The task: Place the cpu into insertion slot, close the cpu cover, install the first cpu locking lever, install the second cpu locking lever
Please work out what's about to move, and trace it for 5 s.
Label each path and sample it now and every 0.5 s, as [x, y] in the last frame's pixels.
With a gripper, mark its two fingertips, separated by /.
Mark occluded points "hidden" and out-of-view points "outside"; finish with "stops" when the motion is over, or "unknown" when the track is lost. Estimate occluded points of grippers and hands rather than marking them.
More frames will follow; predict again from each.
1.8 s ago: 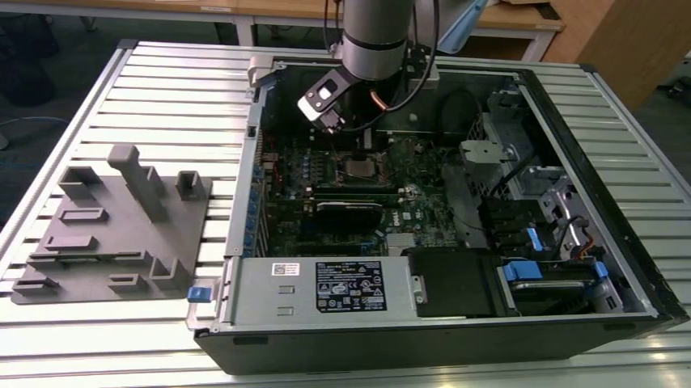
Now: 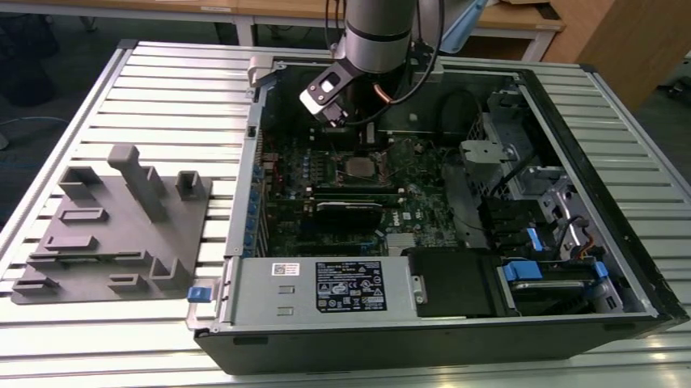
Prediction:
gripper: [362, 155]/[362, 155] [362, 155]/[362, 155] [362, 154]/[362, 154] [363, 151]/[363, 150] [364, 146]/[364, 146] [364, 143]/[364, 142] [365, 140]/[365, 140] [365, 140]/[365, 140] [365, 140]/[365, 140] [368, 140]/[368, 140] [371, 140]/[371, 140]

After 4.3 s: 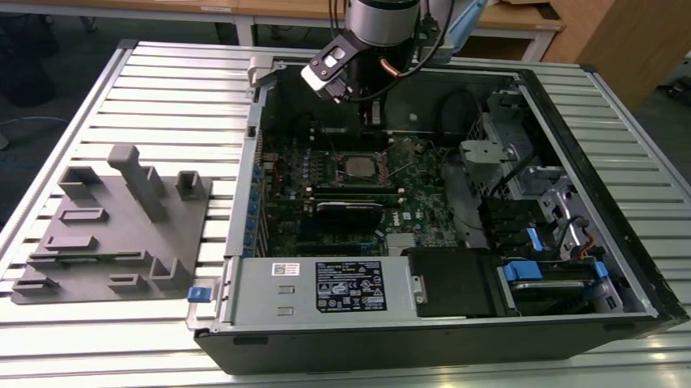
gripper: [366, 140]/[366, 140] [370, 140]/[370, 140] [374, 140]/[374, 140] [376, 141]/[376, 140] [376, 141]/[376, 140] [377, 141]/[377, 140] [379, 141]/[379, 141] [382, 141]/[382, 141] [384, 142]/[384, 141] stops

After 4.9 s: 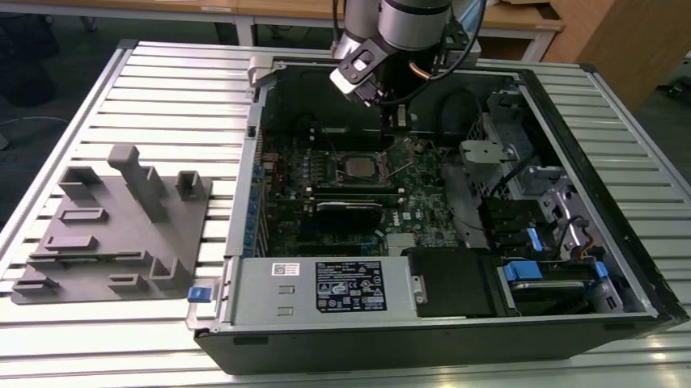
gripper: [387, 142]/[387, 142] [388, 142]/[388, 142] [390, 143]/[390, 142] [392, 143]/[392, 143] [394, 143]/[394, 143] [395, 144]/[394, 143] [395, 144]/[395, 144] [396, 144]/[396, 144] [397, 145]/[397, 144] stops

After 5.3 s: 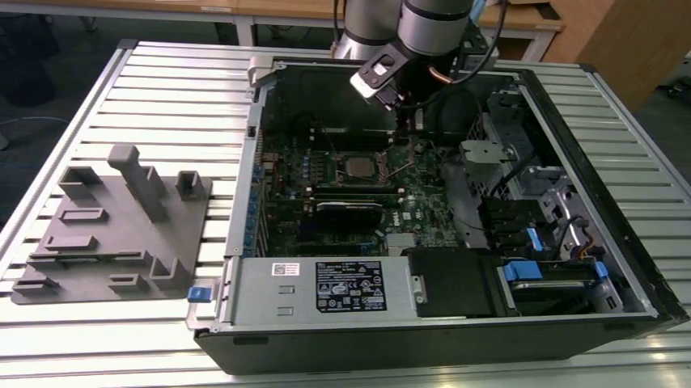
gripper: [402, 145]/[402, 144] [402, 143]/[402, 143] [404, 143]/[404, 143] [409, 143]/[409, 143] [413, 143]/[413, 143] [417, 144]/[417, 143] [422, 144]/[422, 144] [426, 144]/[426, 144] stops

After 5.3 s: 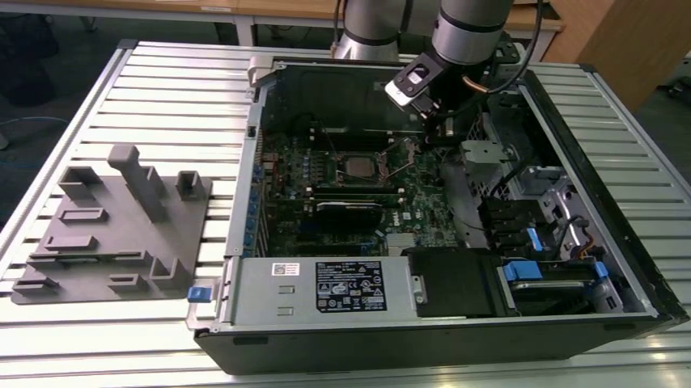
metal CPU cover: [399, 157] [399, 157] [399, 157] [399, 157] [399, 157] [398, 156] [395, 154] [392, 153] [388, 152] [382, 151] [364, 164]
gripper: [427, 149]/[427, 149] [427, 149]/[427, 149] [426, 149]/[426, 149] [424, 149]/[424, 149] [423, 149]/[423, 149] [421, 149]/[420, 149] [415, 149]/[415, 149] [410, 149]/[410, 149] [403, 149]/[403, 149] [396, 149]/[396, 148] [388, 148]/[388, 148]

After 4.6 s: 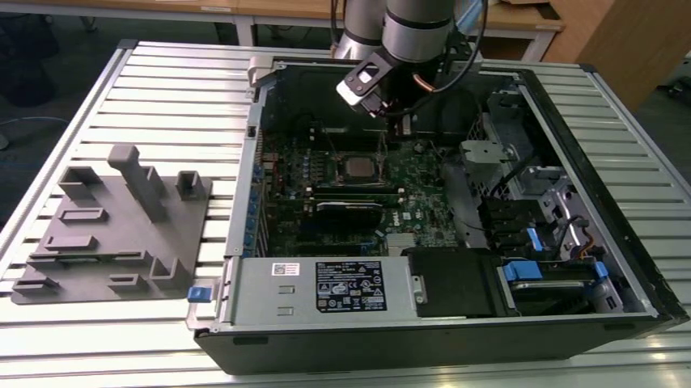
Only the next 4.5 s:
metal CPU cover: [381, 151] [360, 167] stops
gripper: [394, 149]/[394, 148] [387, 148]/[387, 148] [385, 148]/[385, 148] [385, 148]/[385, 148] [382, 149]/[382, 148] [381, 149]/[381, 148] [380, 149]/[380, 148] [378, 149]/[378, 148] stops

